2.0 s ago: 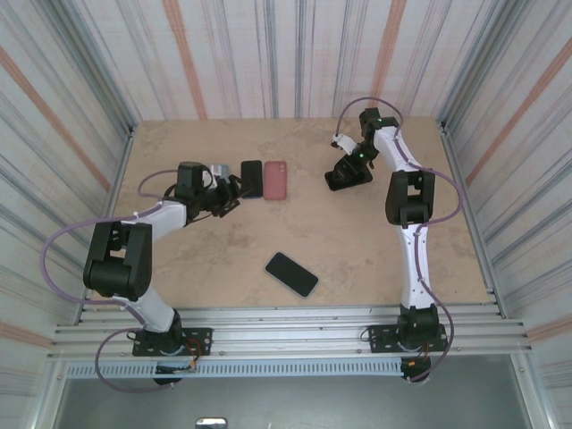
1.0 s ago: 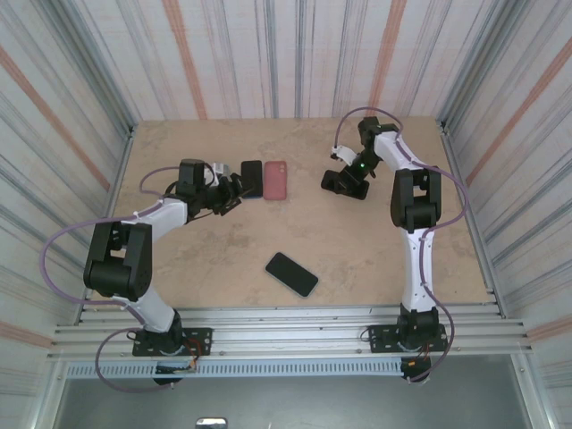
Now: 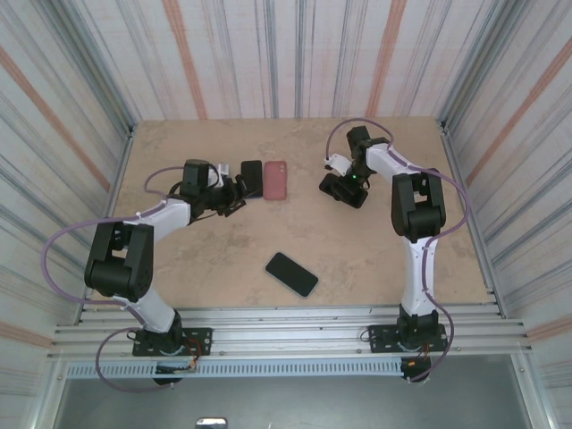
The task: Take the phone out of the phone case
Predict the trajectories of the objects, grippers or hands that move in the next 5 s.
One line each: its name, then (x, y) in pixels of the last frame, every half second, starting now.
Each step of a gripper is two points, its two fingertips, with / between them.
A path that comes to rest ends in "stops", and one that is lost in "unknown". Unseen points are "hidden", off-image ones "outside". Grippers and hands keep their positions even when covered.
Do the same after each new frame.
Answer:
black smartphone: (343, 190) (343, 190) (344, 191) (341, 187) (331, 184) (324, 184) (320, 183) (318, 182) (312, 174) (304, 160) (305, 156)
black phone case: (343, 190) (343, 190) (344, 191) (341, 187) (331, 184) (324, 184) (320, 183) (318, 182) (312, 174) (304, 160) (305, 156)
robot's left gripper: (246, 202)/(259, 188) (249, 199)/(262, 186) (252, 198)/(266, 184) (264, 194)/(278, 181) (294, 183)/(308, 174) (303, 179)/(313, 172) (310, 176)/(314, 173) (311, 176)/(312, 175) (302, 168)/(304, 167) (294, 152)/(295, 151) (294, 149)/(295, 148)
robot's right gripper: (337, 199)/(350, 182) (338, 199)/(349, 184) (338, 198)/(349, 184) (335, 194)/(349, 184) (324, 186)/(338, 178) (316, 189)/(329, 181) (311, 188)/(325, 180) (310, 188)/(325, 180) (320, 183)/(336, 177) (328, 182)/(336, 186) (318, 177)/(321, 181)

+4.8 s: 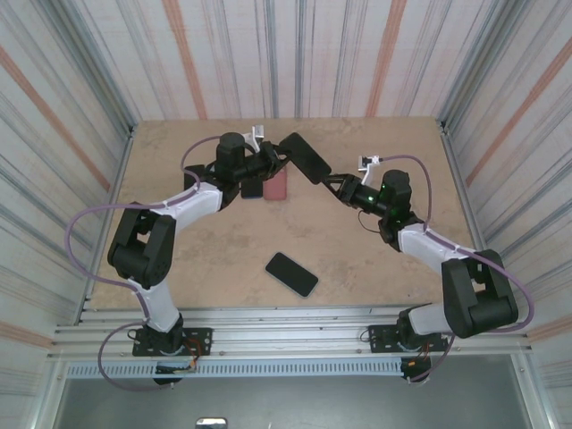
black smartphone: (305, 158) (305, 153) (307, 147) (307, 142) (305, 140) (305, 138) (304, 137) (301, 143) (297, 152) (292, 162) (287, 171)
black phone case: (305, 158) (305, 153) (307, 147) (307, 142) (305, 140) (305, 138) (304, 137) (301, 143) (297, 152) (292, 162) (287, 171)
robot's left gripper: (294, 153)/(295, 151) (294, 148)/(295, 147) (293, 143)/(293, 141) (293, 137)/(293, 135) (291, 136)/(291, 134) (292, 136)/(292, 134) (291, 135)/(291, 133) (293, 137)/(293, 135) (289, 137)/(290, 136) (284, 154)/(285, 155) (278, 168)/(279, 170)
robot's right gripper: (322, 178)/(326, 182) (315, 177)/(317, 180) (314, 174)/(315, 175) (314, 169)/(315, 170) (315, 165)/(315, 166) (315, 163)/(315, 164) (315, 161)/(316, 161) (318, 164)/(319, 163) (314, 182)/(320, 173) (305, 202)/(309, 187) (302, 206)/(303, 198)

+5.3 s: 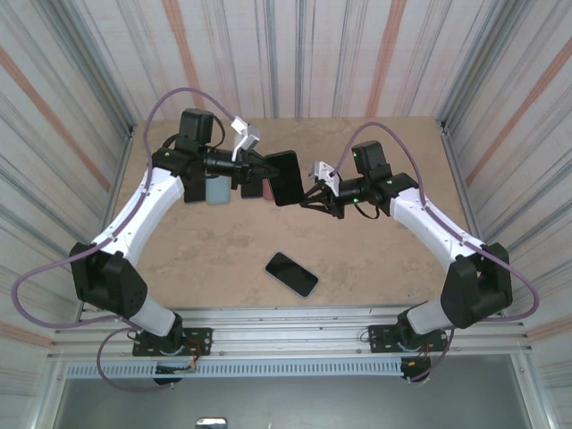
robot's left gripper: (277, 171)/(278, 173) (277, 172)/(278, 174) (275, 174)/(275, 176) (277, 174)/(277, 176) (273, 165)/(273, 167) (274, 165)/(274, 167) (274, 165)/(274, 167) (274, 165)/(274, 166) (275, 165)/(274, 167) (276, 165)/(276, 167) (288, 177)/(287, 178)
robot's right gripper: (301, 205)/(302, 200) (300, 206)/(300, 203) (297, 198)/(297, 196) (295, 188)/(297, 181) (300, 204)/(303, 192) (298, 203)/(300, 193) (299, 204)/(301, 193) (300, 204)/(301, 194) (299, 205)/(300, 195) (298, 205)/(299, 196) (296, 190)/(297, 182)

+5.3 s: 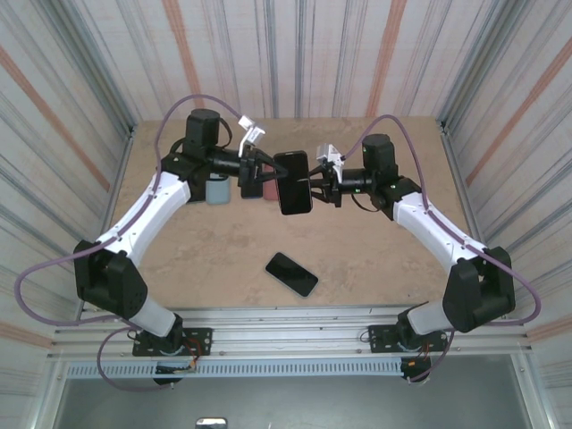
black smartphone: (293, 182) (288, 162) (286, 154) (288, 152) (290, 151) (292, 147) (294, 144) (297, 142) (299, 141) stops
black phone case: (293, 182) (288, 162) (286, 154) (288, 152) (290, 151) (292, 147) (294, 144) (297, 143) (299, 142) stops
robot's left gripper: (286, 171)/(286, 172) (277, 148)/(277, 148) (278, 143)/(278, 143) (278, 142)/(278, 142) (280, 142)/(280, 142) (281, 137)/(281, 137) (284, 134)/(284, 134) (288, 135)/(288, 134) stops
robot's right gripper: (297, 189)/(299, 181) (305, 190)/(308, 181) (304, 187)/(306, 177) (304, 187)/(306, 178) (304, 185)/(306, 176) (307, 179)/(309, 171) (308, 177)/(310, 169) (308, 177)/(310, 169) (308, 174)/(309, 169) (308, 167)/(308, 164) (309, 161)/(309, 160)

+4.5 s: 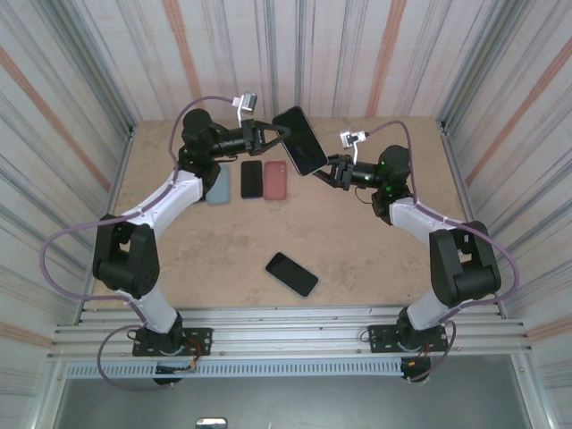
black phone case: (300, 141) (302, 144) (301, 150) (297, 153) (301, 144) (301, 146) (301, 147) (302, 147) stops
robot's left gripper: (289, 133)/(289, 132) (291, 135)/(292, 134) (291, 140)/(291, 138) (290, 146)/(291, 135) (275, 161)/(281, 146) (298, 177)/(300, 163) (301, 173)/(302, 161) (303, 172)/(305, 160) (300, 166)/(301, 157) (303, 159)/(303, 157) (306, 159)/(306, 157)
robot's right gripper: (308, 167)/(308, 164) (309, 161)/(309, 160) (308, 161)/(308, 162) (303, 163)/(303, 164) (307, 154)/(307, 154) (307, 151)/(307, 151) (305, 157)/(305, 158) (304, 158)/(304, 158) (303, 160)/(303, 161) (305, 160)/(305, 160) (309, 162)/(309, 162)

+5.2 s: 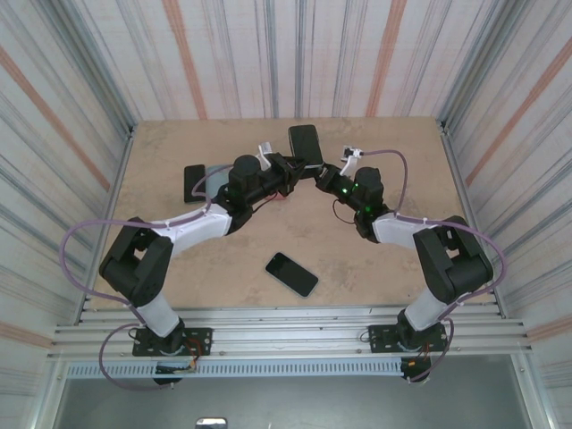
black smartphone: (306, 146) (315, 138) (316, 141) (313, 173) (311, 176) (311, 179) (310, 180) (309, 182) stops
black phone case: (305, 152) (307, 151) (332, 162) (346, 173) (341, 181) (335, 178) (333, 180) stops
robot's left gripper: (308, 161)/(308, 159) (318, 152)/(318, 150) (314, 158)/(315, 156) (311, 187)/(312, 185) (309, 187)/(310, 186) (309, 190)/(311, 188) (306, 193)/(311, 188) (302, 199)/(311, 192) (296, 199)/(308, 191) (292, 193)/(306, 186) (281, 176)/(302, 170)
robot's right gripper: (310, 163)/(311, 163) (309, 162)/(309, 162) (334, 173)/(335, 173) (347, 182)/(347, 183) (341, 190)/(342, 191) (336, 186)/(337, 187) (333, 188)/(334, 189) (333, 190)/(334, 191) (330, 189)/(336, 194) (331, 187)/(341, 193) (334, 187)/(352, 191)

